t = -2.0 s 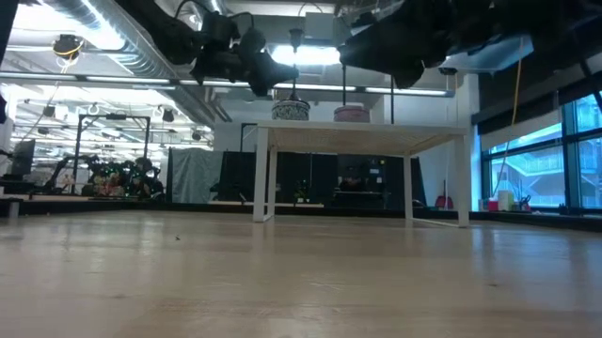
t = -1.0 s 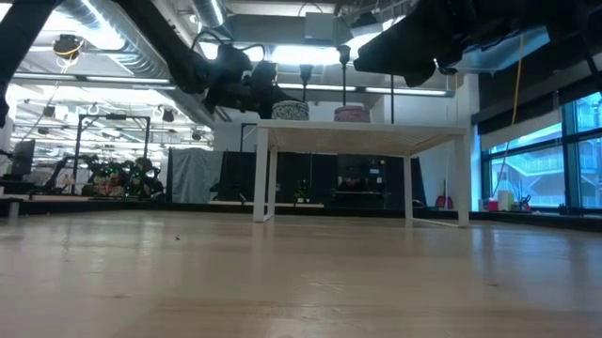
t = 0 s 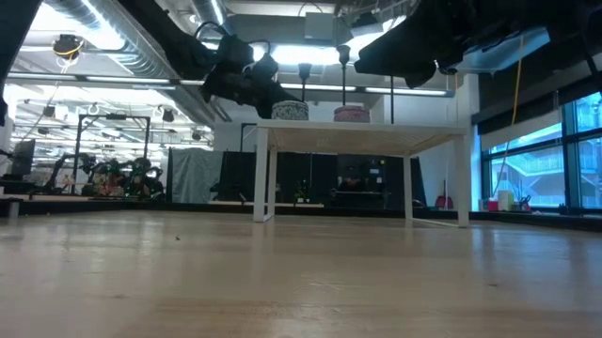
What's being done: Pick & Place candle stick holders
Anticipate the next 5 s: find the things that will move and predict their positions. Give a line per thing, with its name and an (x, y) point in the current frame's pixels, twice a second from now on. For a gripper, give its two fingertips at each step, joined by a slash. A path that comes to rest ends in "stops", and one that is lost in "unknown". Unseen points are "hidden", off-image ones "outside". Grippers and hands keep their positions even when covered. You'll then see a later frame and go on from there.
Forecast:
robot's left gripper: (305, 109)/(305, 109) (308, 109)/(308, 109) (307, 109)/(307, 109) (304, 120)/(304, 119) (297, 105)/(297, 101) (267, 62)/(262, 51) outside outside outside outside outside
robot's right gripper: (359, 56)/(355, 67) (359, 56)/(355, 67) (360, 57)/(355, 68) (360, 57)/(355, 68) (360, 57)/(355, 68) (369, 13)/(361, 30) outside outside outside/(308, 10) outside outside

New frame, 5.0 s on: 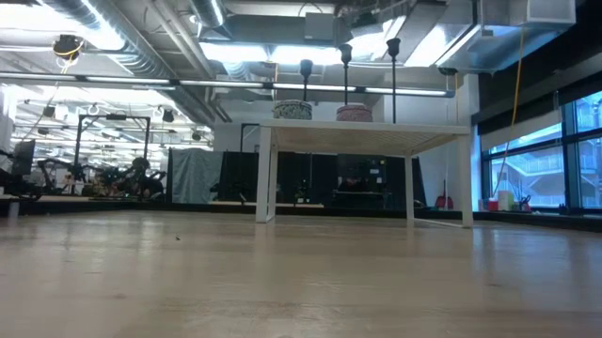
white candle tin with purple floral pattern: hidden hidden hidden hidden (62, 227) (60, 196) (56, 145) (52, 94) (141, 41) (194, 9) hidden
robot's left gripper: outside outside outside outside (77, 223)/(60, 273) (106, 233)/(110, 268) (142, 245)/(162, 277) (124, 149)/(115, 161) (244, 25)/(242, 25) outside outside

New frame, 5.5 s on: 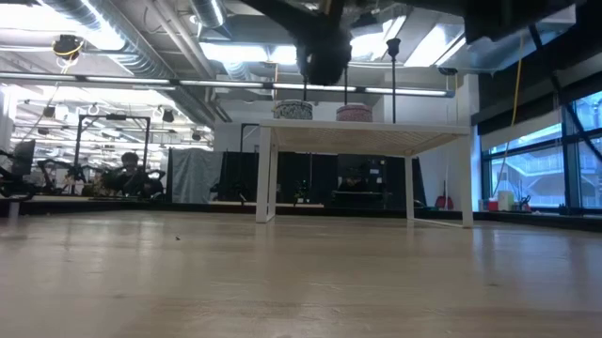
white candle tin with purple floral pattern: hidden hidden hidden hidden hidden hidden hidden hidden hidden (445, 28) (436, 68)
robot's left gripper: outside outside outside outside outside outside outside (149, 33)/(171, 29) (166, 57)/(182, 65) (135, 109)/(147, 115) (152, 70)/(158, 66)
robot's right gripper: outside outside outside outside outside outside outside outside outside (434, 25)/(447, 42) (423, 66)/(438, 82)

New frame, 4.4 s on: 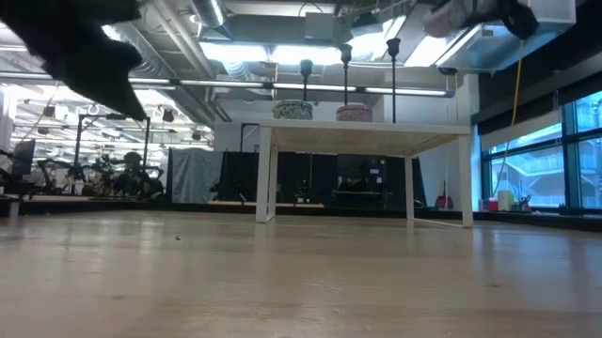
white candle tin with purple floral pattern: (447, 18) (436, 67) (433, 72) (435, 85) (441, 85) (438, 95) (435, 104) (432, 113) stops
robot's left gripper: (131, 108)/(144, 118) (152, 72)/(159, 69) (145, 63)/(148, 59) (138, 56)/(139, 50) (143, 49)/(146, 44) stops
robot's right gripper: (433, 11)/(445, 30) (424, 60)/(439, 76) (421, 70)/(434, 85) (423, 83)/(432, 101) (428, 81)/(438, 99) (415, 104)/(429, 121) (418, 109)/(432, 126) (418, 110)/(433, 127) (415, 106)/(434, 129) stops

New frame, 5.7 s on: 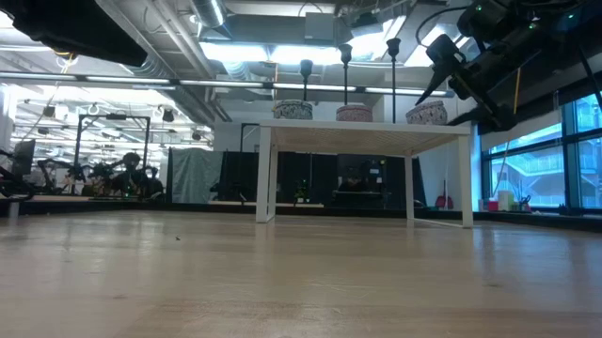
robot's right gripper: (415, 106)/(436, 131) (411, 101)/(437, 133) (409, 86)/(433, 120) (410, 79)/(431, 111) outside/(417, 17) outside/(435, 12) (454, 37)/(454, 41) (445, 74)/(445, 74) (434, 90)/(434, 90) (428, 106)/(428, 106) (420, 118)/(420, 118)

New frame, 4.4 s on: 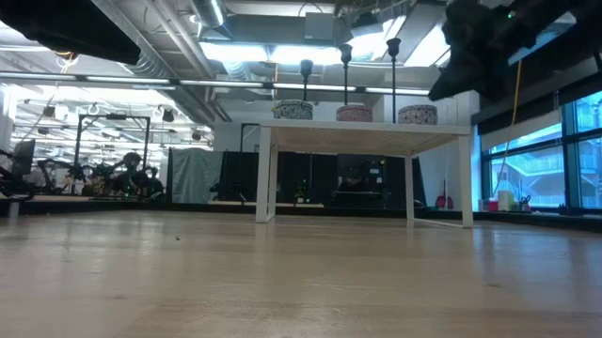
robot's left gripper: (138, 59)/(138, 54) (138, 58)/(139, 53) (138, 58)/(139, 53) (138, 58)/(139, 53) (138, 58)/(139, 53) (156, 38)/(158, 27) (246, 21)/(250, 8) (260, 1)/(260, 1) (269, 4)/(269, 3) (259, 6)/(260, 6) (269, 15)/(269, 15)
robot's right gripper: (430, 98)/(430, 98) (423, 122)/(423, 122) (419, 117)/(419, 117) (418, 116)/(418, 116) (402, 62)/(402, 62) outside outside outside outside outside (478, 6)/(478, 6)

